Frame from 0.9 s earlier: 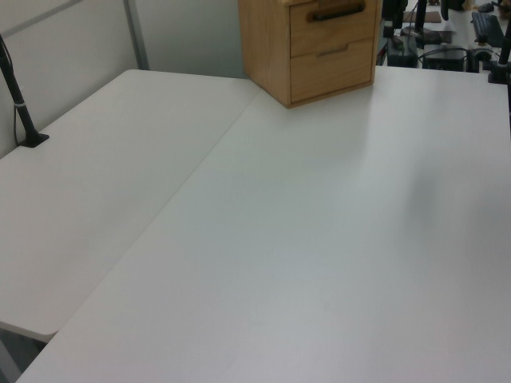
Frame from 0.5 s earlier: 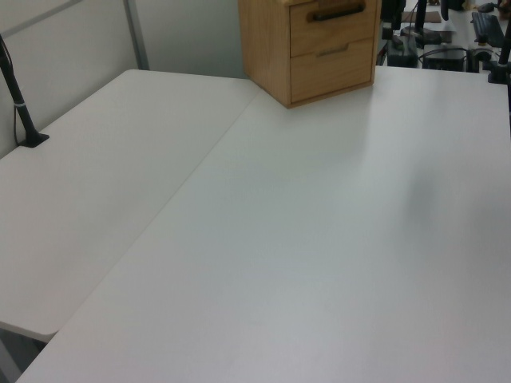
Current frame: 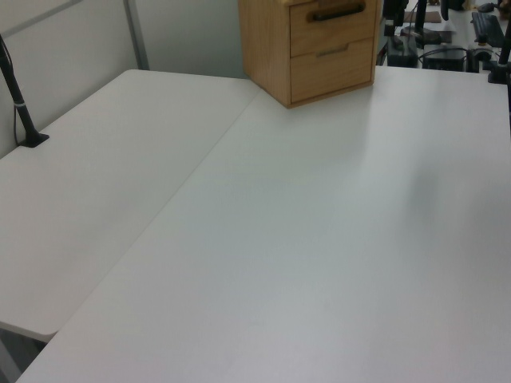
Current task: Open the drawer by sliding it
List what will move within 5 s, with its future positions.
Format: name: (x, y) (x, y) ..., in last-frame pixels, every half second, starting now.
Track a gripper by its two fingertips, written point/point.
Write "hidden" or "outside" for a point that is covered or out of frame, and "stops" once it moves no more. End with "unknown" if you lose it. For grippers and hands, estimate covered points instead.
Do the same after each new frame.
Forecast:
gripper: (398, 26)/(389, 36) (399, 25)/(391, 34) (400, 23)/(395, 33) (398, 24)/(401, 34) (372, 1)/(381, 20) outside/(354, 19) (332, 6)/(339, 29) (328, 10)/(335, 31) (332, 7)/(336, 19) (333, 14)/(335, 19) (335, 14)/(336, 19)

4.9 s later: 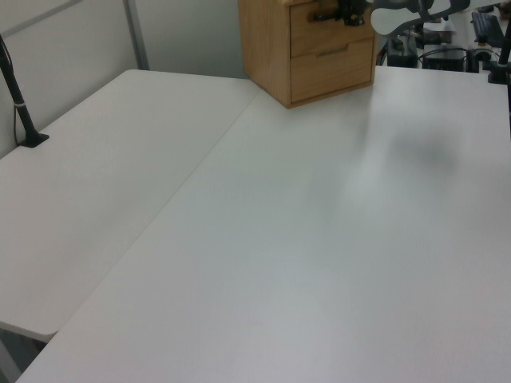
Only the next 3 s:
wooden drawer with black handle: (323, 21) (333, 26) (351, 34) stops
gripper: (334, 13)/(336, 19) (345, 18)/(347, 24) (372, 21)/(374, 25) (399, 13)/(400, 14) (393, 42)/(397, 47) (389, 50)/(384, 59) (387, 55)/(381, 69)

